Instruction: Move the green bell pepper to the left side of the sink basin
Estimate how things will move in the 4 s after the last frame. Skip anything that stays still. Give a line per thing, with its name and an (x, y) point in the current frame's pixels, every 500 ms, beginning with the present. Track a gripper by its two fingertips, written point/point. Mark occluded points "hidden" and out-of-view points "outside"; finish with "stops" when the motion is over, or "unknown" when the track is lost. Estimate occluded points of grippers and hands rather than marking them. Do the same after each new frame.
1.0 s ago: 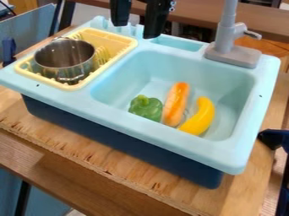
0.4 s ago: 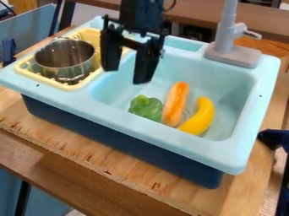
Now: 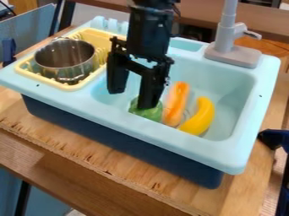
green bell pepper: (145, 112) (145, 112) (145, 112) (143, 112) (127, 90) (120, 95) (112, 101) (114, 102) (116, 102)
black robot gripper: (116, 92)/(147, 107) (128, 90)/(153, 105) (134, 95)/(146, 101) (134, 96)/(142, 99) (116, 71)/(124, 74) (109, 78)/(116, 80) (102, 84)/(109, 86) (94, 62)/(114, 72) (89, 50)/(117, 64)

